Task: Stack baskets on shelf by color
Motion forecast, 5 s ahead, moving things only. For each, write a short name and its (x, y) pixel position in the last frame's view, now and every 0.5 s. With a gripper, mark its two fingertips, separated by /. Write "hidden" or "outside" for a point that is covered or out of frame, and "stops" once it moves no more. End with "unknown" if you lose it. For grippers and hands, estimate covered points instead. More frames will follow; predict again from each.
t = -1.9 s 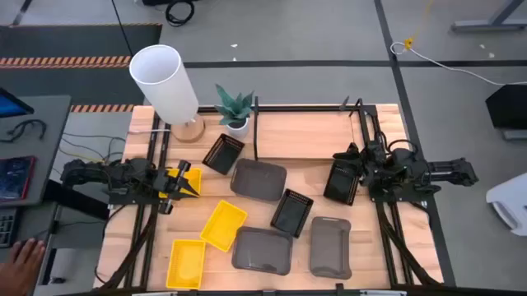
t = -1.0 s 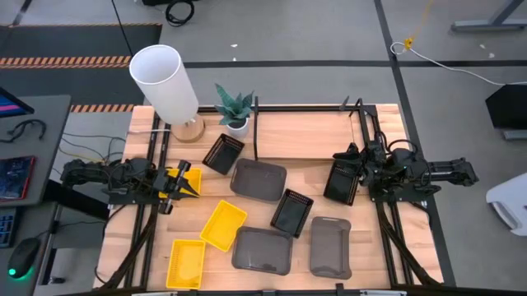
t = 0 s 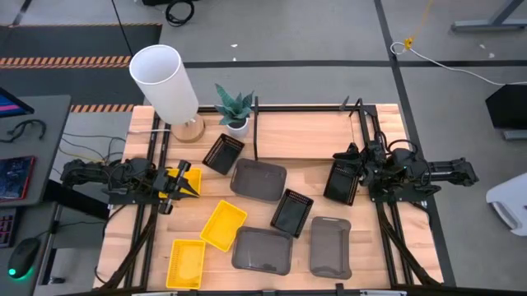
robot's left gripper: (198, 196)/(197, 198) (198, 196)/(197, 197) (198, 196)/(197, 197) (198, 196)/(197, 197) (198, 196)/(197, 198) (198, 192)/(198, 194) (195, 185)/(194, 187) (190, 173)/(190, 174) (186, 163)/(185, 164) (193, 166)/(192, 166) (197, 160)/(194, 161)
robot's right gripper: (334, 159)/(332, 154) (334, 159)/(332, 154) (343, 143)/(341, 139) (336, 163)/(332, 160) (305, 174)/(304, 169) (282, 195)/(280, 190) (277, 230)/(273, 222) (286, 233)/(281, 223) (273, 202)/(273, 193) (276, 210)/(275, 201) (284, 247)/(278, 238)

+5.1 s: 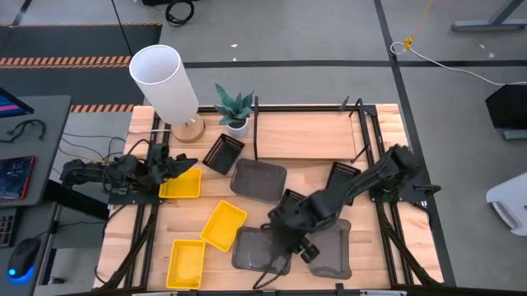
gray plastic basket: (262, 251) (262, 251) (262, 251) (262, 242) (260, 223) (257, 183) (255, 171) (258, 172) stops
black slotted basket: (292, 213) (292, 213) (292, 213) (294, 209) (297, 203) stops
robot's left gripper: (197, 160)/(194, 162) (199, 161)/(196, 163) (200, 162)/(197, 163) (199, 162)/(197, 163) (199, 162)/(197, 163) (192, 153)/(189, 154) (188, 146)/(186, 148) (189, 147)/(188, 149) (189, 147)/(188, 149) (194, 151)/(194, 152) (195, 151)/(194, 152)
robot's right gripper: (288, 251)/(280, 241) (297, 257)/(287, 249) (294, 257)/(285, 252) (290, 252)/(289, 252) (290, 234)/(289, 234) (282, 186)/(282, 186) (281, 176)/(280, 176) (285, 180)/(283, 179) (288, 182)/(280, 178) (289, 191)/(284, 184) (312, 229)/(304, 224)

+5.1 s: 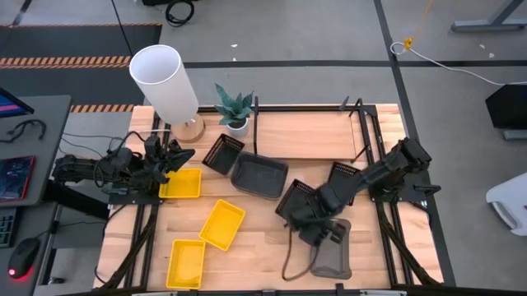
gray plastic basket: (259, 175) (259, 175) (259, 175) (259, 175) (259, 175) (259, 175) (264, 180) (269, 184) stops
gray plastic basket: (259, 177) (259, 177) (259, 177) (259, 177) (259, 177) (259, 177) (264, 181) (269, 185) stops
gray plastic basket: (330, 247) (330, 247) (330, 247) (306, 219) (282, 191) (259, 163) (264, 173) (270, 183) stops
black slotted basket: (297, 203) (297, 203) (297, 203) (297, 203) (297, 203) (297, 203) (302, 206) (307, 210) stops
robot's right gripper: (316, 235)/(307, 230) (316, 247)/(308, 242) (315, 247)/(308, 243) (303, 246)/(302, 245) (275, 211)/(275, 211) (265, 147)/(266, 146) (269, 153)/(269, 153) (273, 167)/(273, 165) (278, 172)/(281, 163) (274, 168)/(274, 156) (279, 181)/(274, 168)

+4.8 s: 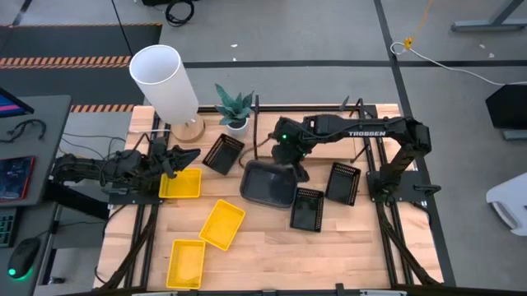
robot's right gripper: (282, 178)/(277, 165) (273, 183)/(267, 170) (279, 194)/(274, 180) (253, 191)/(250, 177) (270, 200)/(264, 188) (272, 191)/(269, 180) (286, 193)/(278, 184) (286, 187)/(279, 179) (292, 186)/(284, 177) (305, 182)/(295, 175) (305, 189)/(295, 185)

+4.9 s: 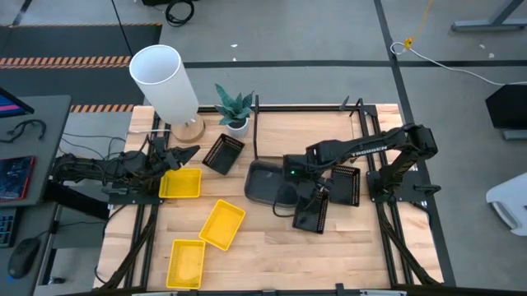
gray plastic basket: (273, 184) (274, 183) (268, 178) (260, 165) (284, 153) (307, 141) (330, 128) (338, 128) (344, 128) stops
gray plastic basket: (273, 185) (274, 184) (268, 178) (259, 167) (283, 155) (307, 142) (330, 130) (338, 129) (344, 129) stops
gray plastic basket: (273, 183) (274, 183) (268, 176) (261, 163) (284, 151) (307, 139) (330, 127) (338, 127) (344, 127) stops
robot's right gripper: (306, 190)/(296, 185) (301, 188)/(299, 186) (295, 185)/(294, 185) (288, 182)/(288, 181) (311, 171)/(311, 171) (331, 157)/(331, 156) (341, 152)/(341, 151) (347, 151)/(347, 150) (348, 154)/(348, 148) (341, 150)/(342, 139) (330, 148)/(331, 136)

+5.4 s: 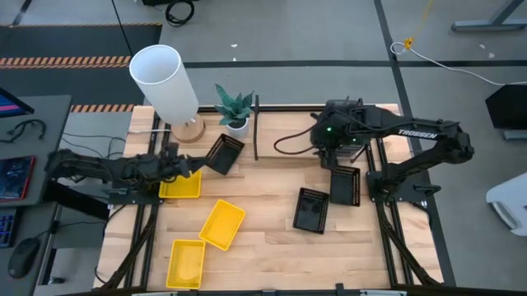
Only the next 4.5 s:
black slotted basket: (223, 154) (223, 154) (223, 154) (223, 154) (223, 154) (223, 154) (224, 155) (235, 173) (249, 194) (251, 194)
robot's left gripper: (210, 159)/(211, 160) (214, 166)/(216, 167) (214, 171)/(218, 174) (219, 177)/(225, 181) (223, 170)/(229, 175) (225, 168)/(231, 173) (226, 173)/(230, 178) (227, 195)/(228, 197) (241, 206)/(240, 209) (247, 201)/(245, 208)
robot's right gripper: (313, 154)/(314, 141) (303, 162)/(304, 149) (298, 159)/(299, 146) (288, 177)/(287, 163) (282, 176)/(282, 162) (285, 179)/(284, 165) (285, 180)/(285, 167) (287, 180)/(286, 167) (289, 182)/(288, 169) (291, 186)/(290, 172)

